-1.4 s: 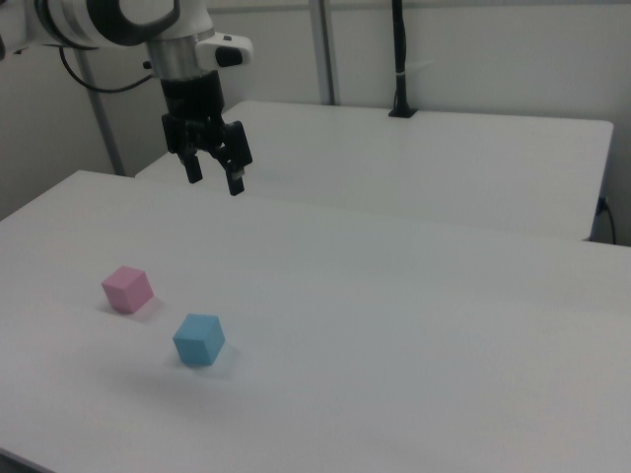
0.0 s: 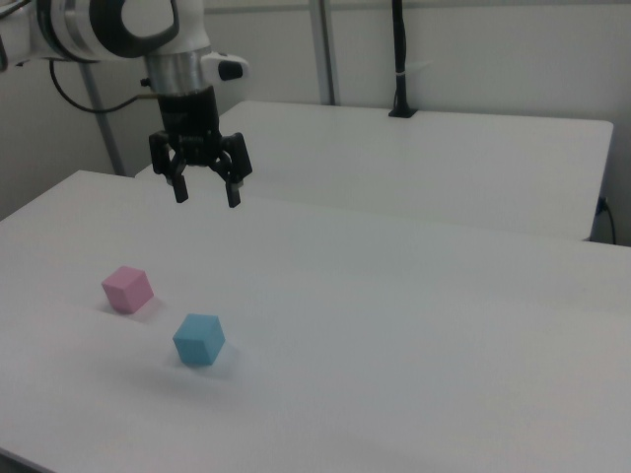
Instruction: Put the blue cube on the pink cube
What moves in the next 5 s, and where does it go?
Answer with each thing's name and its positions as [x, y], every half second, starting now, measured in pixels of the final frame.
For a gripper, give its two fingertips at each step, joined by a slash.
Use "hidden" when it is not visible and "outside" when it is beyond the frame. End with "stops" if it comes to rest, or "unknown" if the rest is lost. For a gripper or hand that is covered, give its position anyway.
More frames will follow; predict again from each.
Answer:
blue cube: [199, 340] [199, 340] [199, 340] [198, 340] [194, 330] [183, 308] [132, 277] [122, 268] [123, 265] stops
gripper: [235, 205]/[187, 201] [219, 263]/[167, 261] [208, 310]/[160, 310] [214, 328]/[169, 327] [206, 336]/[176, 335] [195, 305]/[171, 304] [134, 266]/[115, 264] [130, 263]/[113, 260] [127, 260]/[110, 256] [133, 249]/[103, 242] [131, 199]/[104, 190]

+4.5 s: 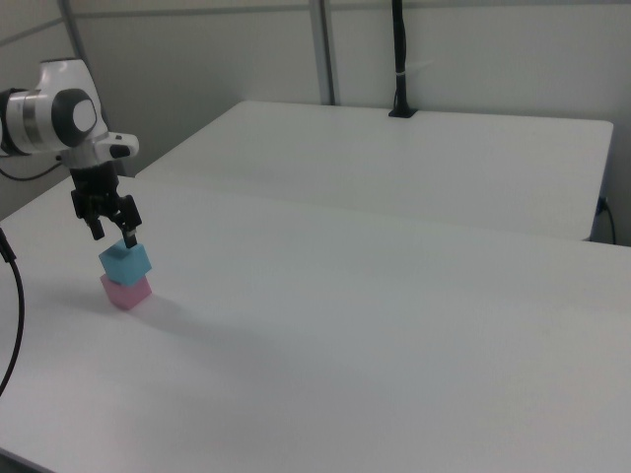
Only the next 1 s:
gripper: [133, 246]/[103, 239] [133, 195]/[107, 186] [203, 189]/[167, 181]

